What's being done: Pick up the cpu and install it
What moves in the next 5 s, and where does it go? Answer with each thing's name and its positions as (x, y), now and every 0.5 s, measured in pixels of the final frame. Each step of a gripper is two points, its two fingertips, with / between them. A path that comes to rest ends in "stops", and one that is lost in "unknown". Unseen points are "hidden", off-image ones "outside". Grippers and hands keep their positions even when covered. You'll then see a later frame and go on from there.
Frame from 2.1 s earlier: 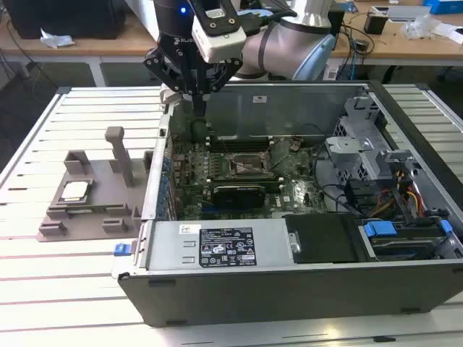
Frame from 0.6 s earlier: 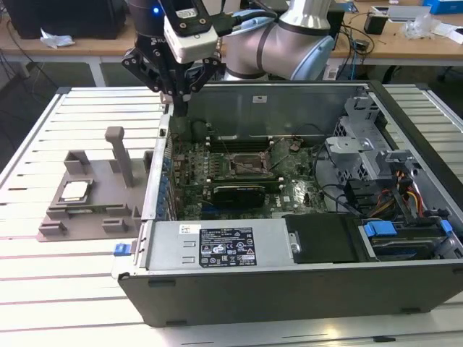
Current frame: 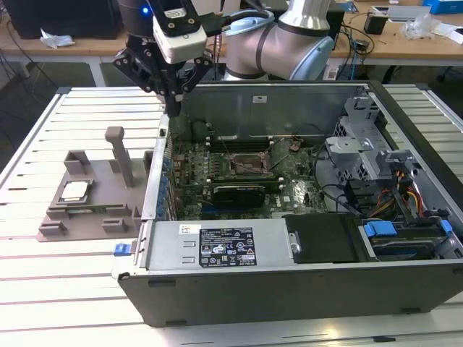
gripper: (175, 113)/(175, 113) (170, 113)/(169, 113) (161, 113)/(161, 113) (155, 113)/(155, 113) (148, 113)/(147, 113) (141, 114)/(141, 114) (135, 114)/(135, 114) (126, 114)/(126, 114) (118, 114)/(118, 114) (109, 114)/(108, 114) (100, 114)/(99, 114)

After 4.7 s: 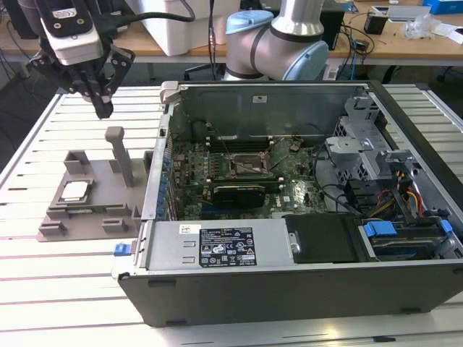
gripper: (106, 114)/(105, 114) (96, 114)/(96, 114) (88, 114)/(88, 114) (78, 115)/(78, 115) (71, 115)/(71, 115) (64, 115)/(63, 115) (55, 115)/(55, 115) (48, 115)/(48, 115) (41, 115)/(40, 115) (32, 115)/(31, 115) (24, 116)/(24, 116)

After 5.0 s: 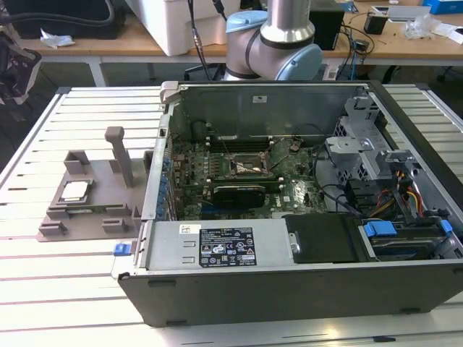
gripper: (24, 116)/(24, 116) (15, 116)/(14, 116) (7, 116)/(7, 116) outside outside outside outside outside outside outside outside

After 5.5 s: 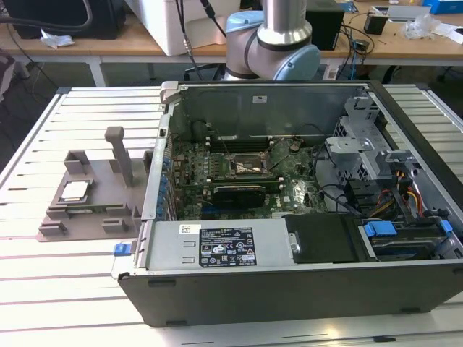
gripper: (2, 118)/(2, 118) (13, 119)/(12, 119) (13, 119)/(13, 119) (13, 119)/(13, 119) (13, 119)/(12, 119) (22, 119)/(4, 118) (30, 117)/outside (30, 118)/outside (30, 118)/outside (31, 120)/outside (32, 122)/outside

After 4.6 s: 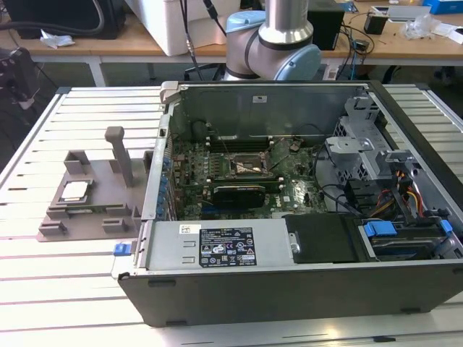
gripper: (31, 121)/outside (32, 122)/outside (33, 123)/outside (35, 127)/outside (40, 132)/(2, 132) (43, 134)/(5, 136) (46, 135)/(8, 137) (48, 136)/(10, 138) (49, 138)/(11, 139) stops

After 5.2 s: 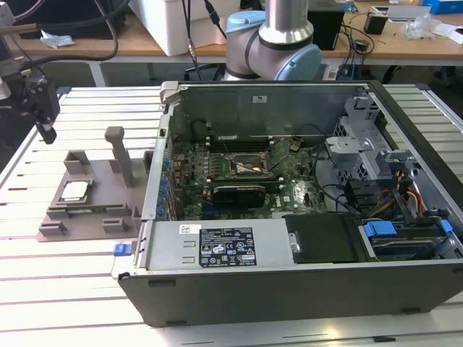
gripper: (51, 140)/(13, 142) (51, 142)/(14, 143) (52, 143)/(15, 145) (53, 144)/(16, 146) (53, 145)/(17, 147) (54, 146)/(17, 148) (54, 147)/(18, 149) (55, 148)/(18, 150) (55, 149)/(19, 151) stops

